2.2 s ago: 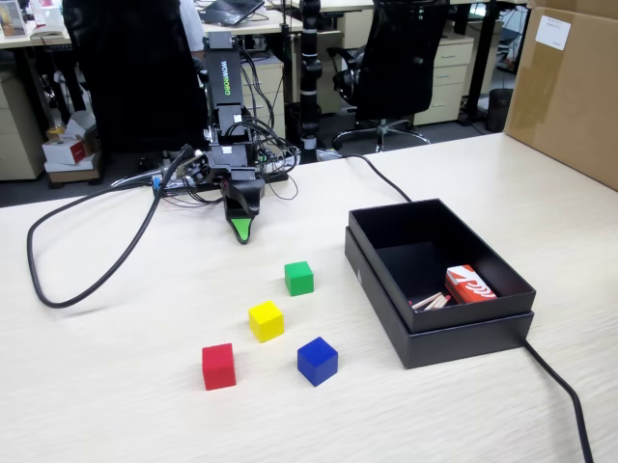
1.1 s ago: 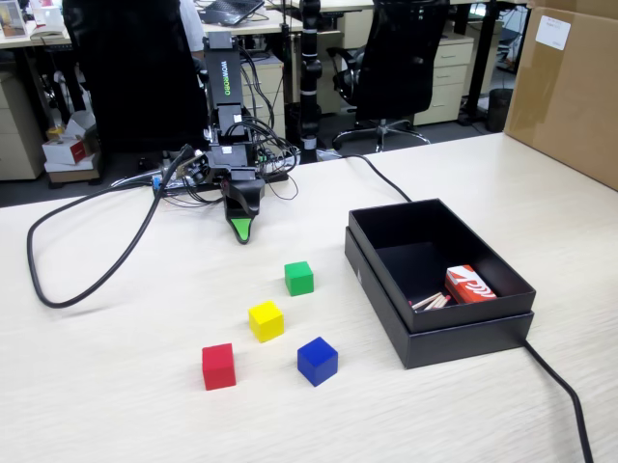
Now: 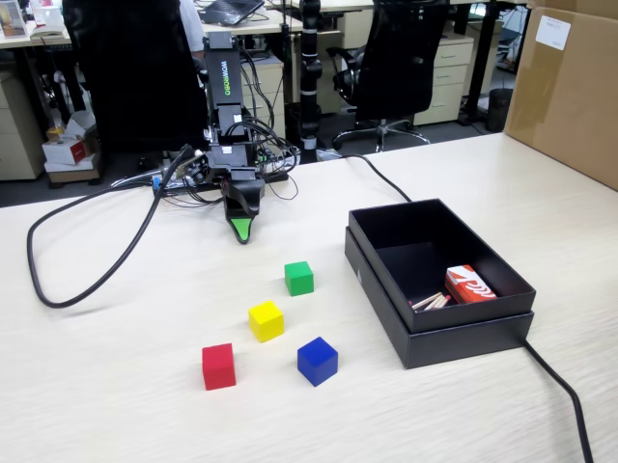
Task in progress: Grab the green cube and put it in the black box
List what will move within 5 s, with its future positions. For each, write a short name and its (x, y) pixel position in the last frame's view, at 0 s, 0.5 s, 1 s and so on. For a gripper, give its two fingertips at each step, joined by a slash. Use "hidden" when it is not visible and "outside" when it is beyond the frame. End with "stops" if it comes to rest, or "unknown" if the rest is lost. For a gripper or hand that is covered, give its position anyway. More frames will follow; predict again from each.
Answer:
green cube: (299, 279) (299, 279) (299, 279) (299, 279) (299, 279) (299, 279) (299, 279) (298, 277) (312, 243) (359, 191) (397, 208)
black robot gripper: (243, 242)/(251, 216) (244, 242)/(252, 217) (245, 242)/(253, 219) (249, 244)/(258, 224) (268, 254)/(279, 246) (288, 263)/(301, 268) (295, 272)/(307, 284) (295, 276)/(303, 289) (310, 244)/(317, 256) (357, 196)/(367, 204) (393, 213)/(405, 220)

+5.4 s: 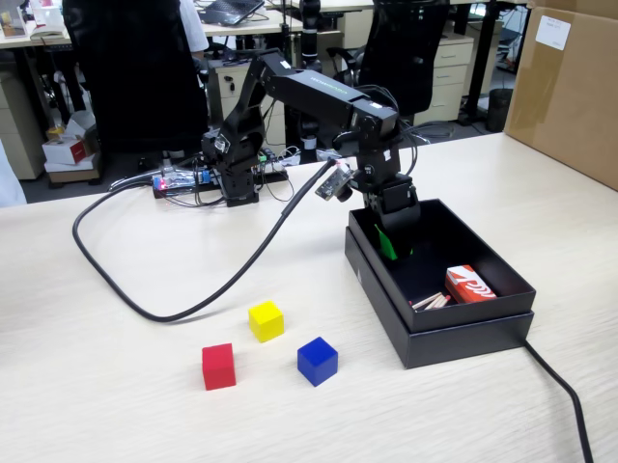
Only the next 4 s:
green cube: (396, 243) (401, 261) stops
black robot gripper: (391, 247)/(405, 256) (389, 247)/(409, 254) (358, 214)/(380, 209) (311, 207)/(327, 196) (269, 229)/(278, 213) (260, 239)/(268, 219) (256, 242)/(262, 214) stops

